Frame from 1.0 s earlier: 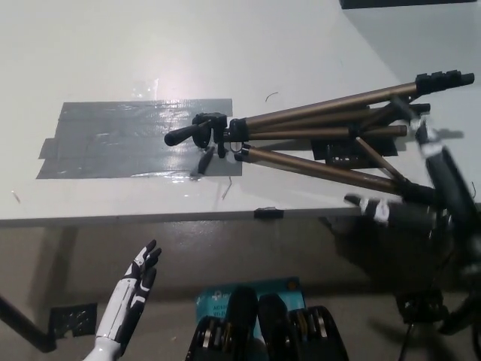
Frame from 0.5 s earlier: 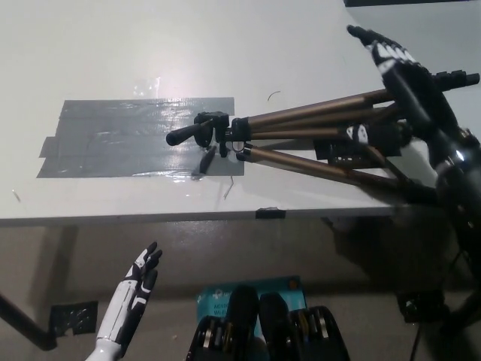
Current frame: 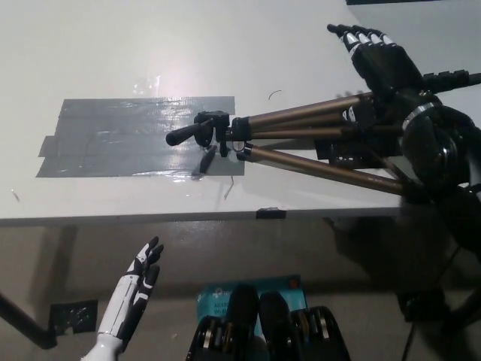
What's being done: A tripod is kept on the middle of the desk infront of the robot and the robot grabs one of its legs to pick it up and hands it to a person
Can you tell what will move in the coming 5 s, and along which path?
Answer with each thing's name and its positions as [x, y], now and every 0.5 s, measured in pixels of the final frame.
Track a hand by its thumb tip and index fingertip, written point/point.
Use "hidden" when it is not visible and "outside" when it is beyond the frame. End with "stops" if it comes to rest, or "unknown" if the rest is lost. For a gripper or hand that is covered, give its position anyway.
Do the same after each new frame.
bronze and black tripod: [328, 138] [328, 138] [327, 139] [321, 136] [299, 120] [266, 101] [259, 97] [253, 82] [226, 45] [219, 3] hidden
left robot hand: [156, 266]/[157, 237] [157, 262]/[158, 234] [158, 264]/[159, 235] [158, 267]/[159, 239] [159, 279]/[161, 252] [160, 293]/[162, 265] [159, 286]/[162, 257] stops
right robot hand: [335, 117]/[328, 27] [342, 120]/[328, 44] [344, 111]/[326, 70] [335, 96]/[320, 59] [315, 78]/[301, 51] [287, 67]/[278, 57] [273, 57]/[249, 20] [274, 61]/[252, 2] [274, 80]/[255, 8] [309, 106]/[299, 20] [336, 133]/[332, 30]
human hand: outside outside outside outside outside [291, 21]/[301, 28] [256, 65]/[263, 84] [246, 52]/[254, 71] [236, 44]/[243, 62] outside outside

